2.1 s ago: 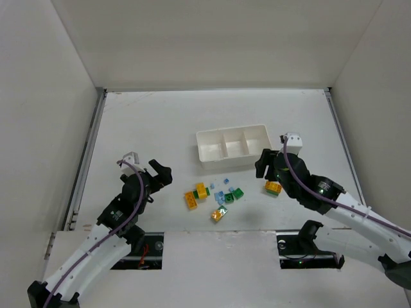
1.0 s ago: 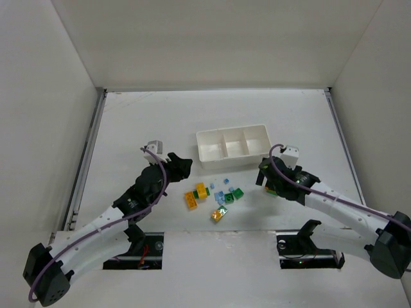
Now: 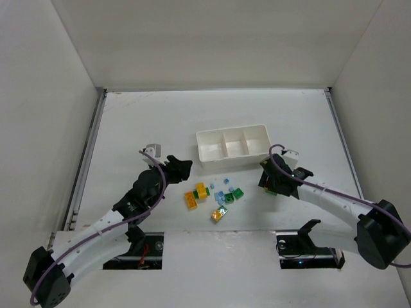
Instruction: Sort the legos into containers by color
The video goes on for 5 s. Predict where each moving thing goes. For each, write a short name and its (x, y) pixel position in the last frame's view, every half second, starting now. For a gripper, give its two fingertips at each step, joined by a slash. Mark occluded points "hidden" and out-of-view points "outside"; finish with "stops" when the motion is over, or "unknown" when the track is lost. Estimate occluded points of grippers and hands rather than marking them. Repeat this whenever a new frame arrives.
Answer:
yellow brick with black stripes: (272, 186) hidden (223, 155) (210, 149) (208, 147) (211, 148) (213, 152) (215, 154) (220, 150) (220, 157) (218, 162)
green rounded brick: (272, 191) hidden (216, 157) (202, 150) (201, 147) (204, 149) (206, 153) (208, 156) (213, 152) (213, 159) (211, 162)
robot's left gripper: (178, 161)/(190, 160) (177, 162)/(190, 160) (187, 158)/(201, 163) (188, 152)/(202, 158) (194, 148)/(205, 152) (199, 149)/(207, 153) (203, 154)/(208, 157) (201, 159)/(203, 161) (202, 156)/(214, 167) (210, 158)/(217, 166) (209, 160)/(217, 169)
robot's right gripper: (264, 183)/(280, 188) (260, 178)/(274, 183) (225, 154)/(234, 158) (207, 143)/(210, 151) (207, 141)/(207, 150) (210, 143)/(209, 153) (212, 146)/(211, 156) (217, 145)/(216, 155) (219, 144)/(218, 154) (221, 152)/(218, 161) (217, 159)/(215, 167)

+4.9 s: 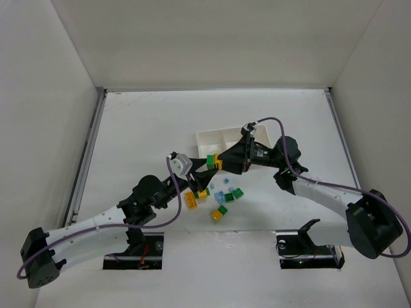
yellow brick with black stripes: (218, 162) (216, 167) (216, 169) (217, 172) (217, 179) (217, 188) (218, 190) (220, 188) (221, 186) (224, 176) (231, 150)
green rounded brick: (211, 162) (209, 167) (209, 170) (210, 173) (210, 180) (210, 189) (211, 192) (213, 190) (213, 189) (211, 185) (205, 168)
robot's left gripper: (209, 160)/(217, 168) (209, 165)/(217, 174) (209, 170)/(216, 177) (207, 166)/(220, 183) (207, 164)/(220, 184) (216, 180)/(223, 196) (213, 181)/(222, 200) (213, 181)/(220, 195) (215, 186)/(220, 195) (210, 181)/(215, 190) (205, 166)/(211, 172)
robot's right gripper: (217, 159)/(215, 167) (216, 164)/(214, 171) (216, 165)/(215, 173) (218, 166)/(217, 173) (219, 178)/(217, 183) (218, 187)/(215, 192) (218, 187)/(216, 192) (221, 186)/(218, 190) (222, 185)/(220, 189) (226, 169)/(224, 174) (230, 146)/(230, 152)

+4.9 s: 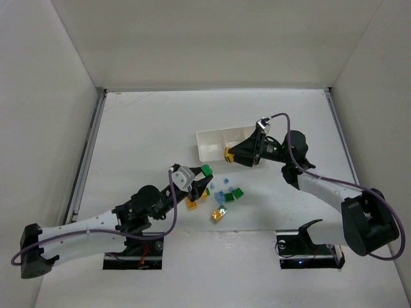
yellow brick with black stripes: (229, 155) (237, 133) (242, 140) (239, 142) (238, 144) (238, 144) (238, 144) (238, 144) (238, 144) hidden (238, 144)
green rounded brick: (206, 170) (203, 155) (209, 143) hidden hidden hidden hidden (208, 150) stops
yellow brick with orange pattern: (201, 190) (201, 190) (201, 190) (201, 190) (201, 190) (201, 190) hidden hidden (209, 167) (210, 170) (213, 167)
green brick: (200, 193) (200, 193) (200, 193) (200, 193) (200, 193) (200, 193) (199, 193) (199, 192) (203, 174) (204, 173) (205, 171)
robot's left gripper: (205, 168)/(212, 174) (200, 155)/(208, 158) (207, 145)/(214, 147) (209, 142)/(216, 143) (208, 143)/(219, 143) (203, 143)/(213, 145) (177, 166)/(187, 166) (173, 170)/(183, 169) (183, 170)/(193, 169) (197, 168)/(205, 168) (201, 167)/(207, 167)
robot's right gripper: (229, 150)/(228, 157) (231, 126)/(240, 131) (231, 138)/(245, 141) (243, 143)/(249, 144) (240, 166)/(253, 167) (232, 189)/(241, 187) (197, 191)/(211, 186) (198, 189)/(205, 186) (204, 167)/(211, 166) (208, 170)/(214, 168) (210, 166)/(217, 166)

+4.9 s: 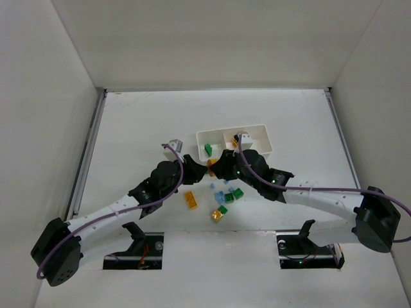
white three-compartment tray: (234, 146) (234, 146) (234, 146) (234, 146) (234, 146) (234, 146) (227, 146) (219, 147) stops
yellow brick with black stripes: (238, 144) (238, 144) (238, 144) (238, 144) (238, 144) (238, 144) (231, 144) (223, 144) stops
green rounded brick: (208, 150) (208, 150) (208, 150) (208, 150) (208, 150) (208, 150) (201, 150) (192, 150) stops
yellow brick with orange pattern: (213, 167) (217, 163) (230, 149) (238, 142) (237, 150) (237, 151) (231, 151) (223, 151) stops
green brick: (205, 171) (206, 168) (208, 162) (210, 150) (211, 144) (214, 151) (209, 155) (200, 155) stops
robot's left gripper: (200, 168)/(206, 167) (203, 165)/(206, 164) (198, 161)/(201, 161) (202, 148)/(205, 148) (205, 141)/(209, 141) (202, 137)/(210, 138) (192, 145)/(199, 145) (179, 149)/(186, 148) (183, 166)/(190, 166) (203, 193)/(213, 198) (200, 192)/(210, 196)
robot's right gripper: (211, 166)/(217, 165) (213, 165)/(218, 165) (232, 146)/(237, 147) (235, 135)/(244, 137) (244, 144)/(250, 145) (271, 141)/(283, 148) (265, 147)/(268, 149) (245, 146)/(254, 151) (239, 176)/(247, 176) (236, 201)/(249, 198) (236, 192)/(243, 191)

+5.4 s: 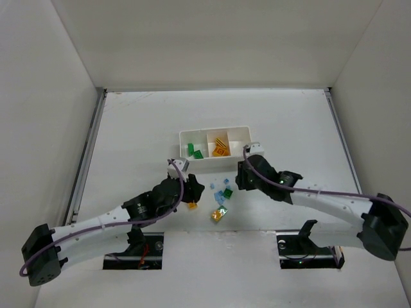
yellow square brick: (216, 216) (216, 216) (216, 216) (216, 216) (217, 216) hidden hidden (218, 205) (217, 200) stops
green square brick: (222, 210) (222, 210) (222, 210) (222, 210) (223, 210) (223, 210) (224, 208) (224, 199) (223, 194) stops
robot's left gripper: (193, 183)/(203, 186) (171, 164)/(180, 163) (175, 170)/(184, 169) (199, 194)/(209, 198) (210, 206)/(220, 214) (213, 207)/(221, 215) (216, 211)/(221, 216) (216, 196)/(221, 201) stops
robot's right gripper: (237, 180)/(244, 179) (215, 149)/(222, 148) (192, 143)/(202, 142) (222, 173)/(228, 172) (232, 181)/(241, 181) (231, 183)/(241, 182) (232, 184)/(243, 183) (229, 184)/(240, 183) (222, 188)/(229, 188) (219, 190)/(222, 190) (219, 191)/(221, 191)

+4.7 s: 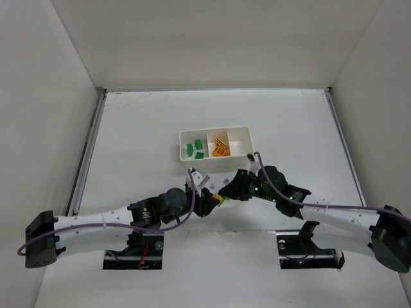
yellow square brick: (218, 200) (215, 197) (220, 199) (221, 196) (221, 196) (219, 193) (210, 183) (199, 171) (199, 167) hidden hidden
green square brick: (223, 194) (220, 192) (226, 194) (227, 192) (227, 192) (226, 190) (223, 185) (209, 160) hidden hidden hidden
robot's left gripper: (214, 195)/(219, 200) (211, 193)/(216, 198) (207, 187)/(212, 190) (211, 193)/(224, 204) (214, 191)/(225, 201) (218, 193)/(224, 198) (212, 183)/(218, 188) (195, 169)/(202, 172) (193, 167)/(200, 169) (206, 150)/(214, 152) (217, 137)/(224, 138)
robot's right gripper: (219, 192)/(222, 192) (219, 188)/(221, 188) (223, 189)/(225, 189) (224, 187)/(225, 187) (223, 188)/(225, 188) (223, 187)/(225, 188) (227, 181)/(228, 181) (210, 151)/(212, 151) (193, 139)/(202, 139) (235, 143)/(237, 143) (241, 165)/(245, 165)

